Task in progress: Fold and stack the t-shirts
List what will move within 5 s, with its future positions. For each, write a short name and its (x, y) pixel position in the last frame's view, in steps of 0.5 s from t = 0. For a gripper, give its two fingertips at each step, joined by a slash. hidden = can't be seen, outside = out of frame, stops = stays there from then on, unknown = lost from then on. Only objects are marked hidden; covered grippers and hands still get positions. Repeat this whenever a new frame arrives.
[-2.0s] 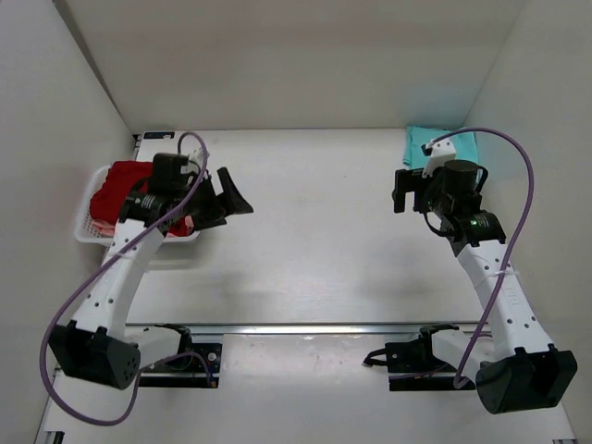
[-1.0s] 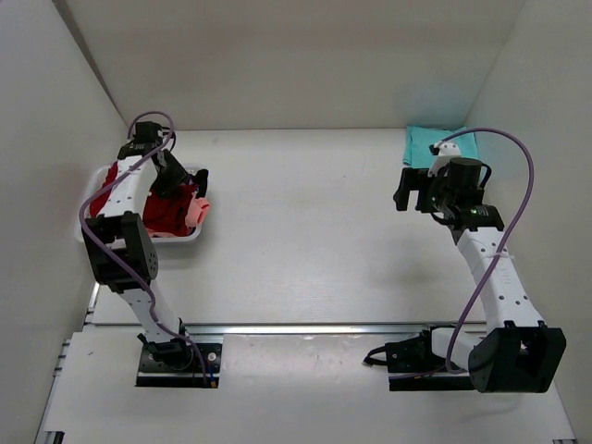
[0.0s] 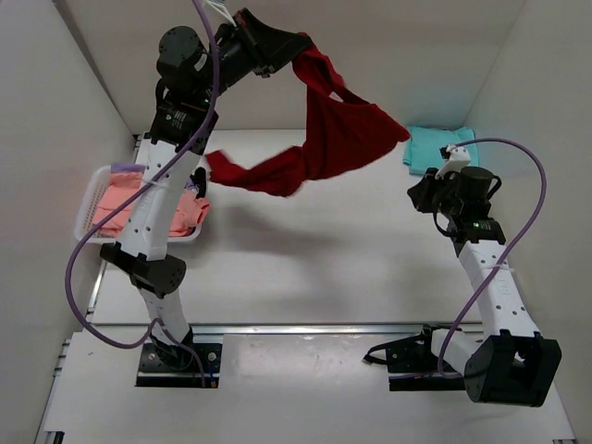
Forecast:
dark red t-shirt: (319, 139) (349, 221) (348, 223) (348, 223) (348, 223) (348, 223) (347, 223) (347, 223) (339, 176) (330, 180) (340, 190)
robot's left gripper: (314, 29)/(315, 29) (266, 153)/(279, 142) (262, 222)/(281, 212) (273, 219)/(273, 219) (265, 215)/(265, 215) (259, 206)/(259, 206) (256, 210)/(256, 210) (254, 208)/(254, 208) (244, 133)/(244, 133) (188, 88)/(188, 88) (190, 104)/(190, 104)
robot's right gripper: (408, 191)/(408, 191) (387, 201)/(403, 199) (405, 220)/(425, 223) (415, 219)/(442, 229) (426, 215)/(451, 225) (442, 214)/(455, 220) (434, 224)/(448, 232) (447, 208)/(447, 208) (455, 164)/(455, 164) (497, 178)/(497, 178) (498, 181)/(498, 181)

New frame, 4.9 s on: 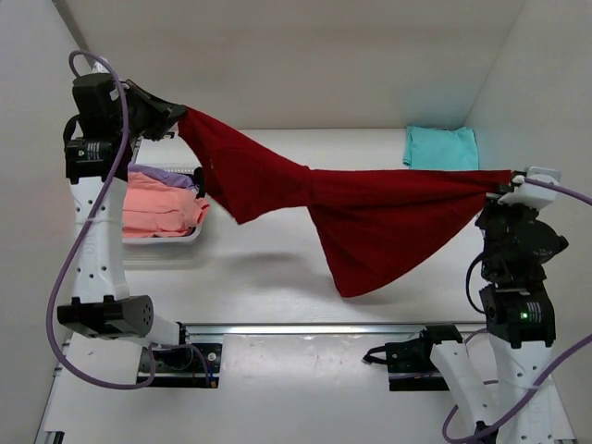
dark red t-shirt: (340, 197) (340, 160) (321, 225) (317, 225) (316, 224) (315, 224) (313, 223) (323, 156) (345, 195) (337, 203) (328, 200)
robot's left gripper: (186, 102)/(186, 102) (209, 88)/(209, 88) (231, 156)/(231, 156) (232, 149)/(232, 149) (232, 143)/(232, 143) (228, 143)/(228, 143) (226, 145)/(226, 145) (190, 101)/(190, 101) (210, 124)/(210, 124) (238, 96)/(238, 95) (248, 128)/(253, 118)
robot's right gripper: (498, 186)/(498, 186) (487, 165)/(487, 165) (418, 228)/(432, 230) (390, 216)/(404, 221) (375, 196)/(389, 201) (357, 182)/(369, 185) (350, 193)/(350, 193) (458, 110)/(458, 110) (487, 152)/(487, 152) (433, 121)/(433, 121) (419, 117)/(435, 119)

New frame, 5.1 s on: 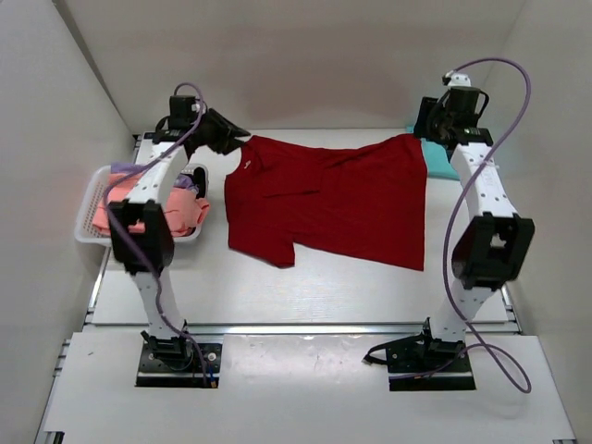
dark red t-shirt: (328, 200) (328, 200) (328, 200) (329, 200) (330, 199) (331, 189) (342, 186) (396, 245) (393, 248) (392, 245) (392, 236)
robot's left gripper: (245, 143)/(250, 133) (237, 244)/(250, 236) (228, 261)/(242, 254) (231, 249)/(243, 242) (241, 240)/(241, 240) (243, 165)/(243, 165) (211, 90)/(211, 90) (261, 189)/(263, 186) (322, 274)/(335, 269) (332, 305)/(352, 300) (357, 242)/(357, 242)
robot's right gripper: (417, 131)/(433, 132) (414, 207)/(432, 210) (410, 226)/(430, 233) (404, 247)/(424, 259) (404, 256)/(404, 256) (425, 192)/(425, 192) (457, 144)/(457, 144) (431, 169)/(431, 169) (420, 184)/(420, 184) (423, 190)/(423, 190) (423, 191)/(423, 191)

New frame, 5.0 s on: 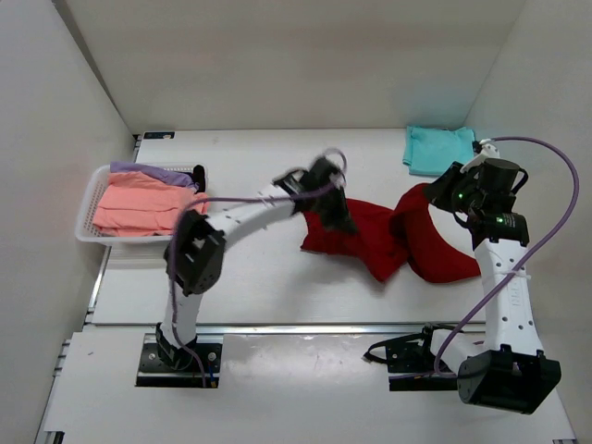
dark red t-shirt: (392, 235) (352, 176) (325, 181) (342, 170) (330, 149) (325, 203) (325, 231) (323, 216) (323, 208) stops
robot's left gripper: (355, 227)/(355, 227) (238, 99)/(238, 99) (230, 87)/(230, 87) (228, 72)/(228, 72) (229, 109)/(229, 109) (239, 239)/(239, 239) (237, 270)/(237, 270) (241, 217)/(241, 217) (242, 200)/(242, 200) (237, 192)/(242, 186) (258, 233)/(261, 232)
robot's right gripper: (424, 190)/(424, 190) (477, 155)/(477, 155) (467, 130)/(467, 130) (453, 78)/(453, 78) (438, 132)/(438, 132) (425, 239)/(425, 239) (422, 289)/(422, 289) (429, 270)/(429, 270) (423, 238)/(423, 239) (432, 215)/(432, 215) (397, 238)/(397, 238)

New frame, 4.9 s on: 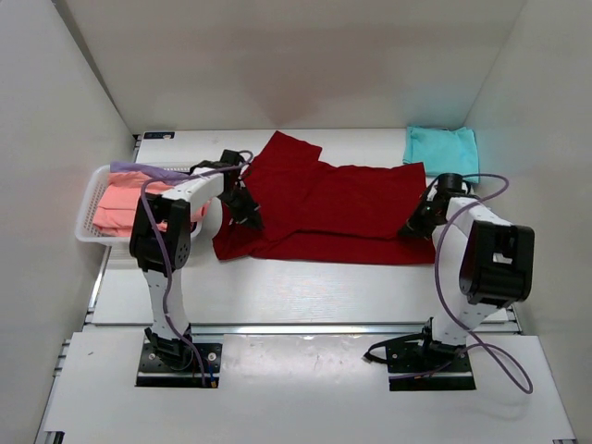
dark red t-shirt: (323, 208) (315, 228) (309, 247) (309, 248) (309, 248) (309, 248) (309, 248) (306, 243) (309, 248) (310, 264) (310, 265)
robot's left gripper: (259, 230)/(262, 228) (241, 270)/(242, 270) (240, 257)/(249, 252) (246, 206)/(256, 200) (241, 175)/(257, 167) (249, 182)/(250, 182) (248, 182)/(248, 182) (243, 169)/(243, 169) (233, 188)/(233, 188) (223, 242)/(223, 242) (215, 259)/(220, 257)
robot's right gripper: (399, 233)/(399, 233) (393, 264)/(393, 264) (408, 275)/(409, 276) (407, 250)/(409, 251) (407, 207)/(415, 212) (409, 202)/(419, 209) (399, 194)/(410, 202) (405, 187)/(405, 187) (416, 209)/(416, 209) (419, 237)/(419, 237) (427, 249)/(432, 252)

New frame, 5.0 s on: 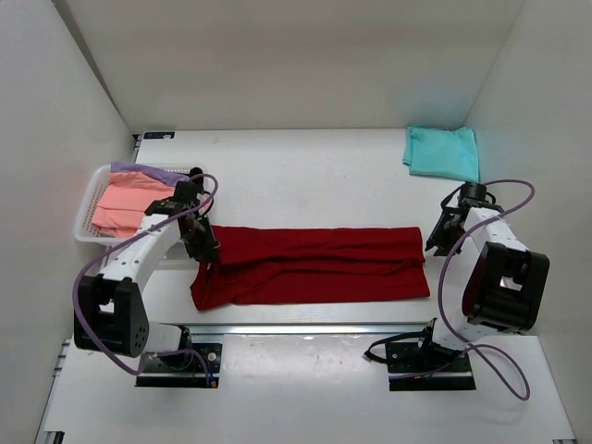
dark red t-shirt: (310, 265) (310, 265) (313, 265) (323, 242) (317, 229) (312, 226) (314, 227) (314, 227) (314, 228) (314, 237) (314, 208)
robot's left gripper: (215, 259)/(220, 257) (216, 267)/(225, 263) (236, 287)/(243, 284) (269, 207)/(274, 205) (289, 176)/(291, 175) (275, 154)/(279, 151) (263, 269)/(271, 268) (261, 295)/(275, 293) (276, 309)/(280, 308) (269, 318)/(269, 318) (277, 241)/(277, 241)
robot's right gripper: (427, 249)/(432, 252) (420, 249)/(420, 249) (398, 247)/(398, 247) (382, 272)/(382, 272) (327, 290)/(327, 290) (329, 292)/(329, 292) (344, 273)/(347, 273) (347, 302)/(357, 304) (343, 310)/(345, 310) (347, 322)/(347, 322) (346, 249)/(346, 249)

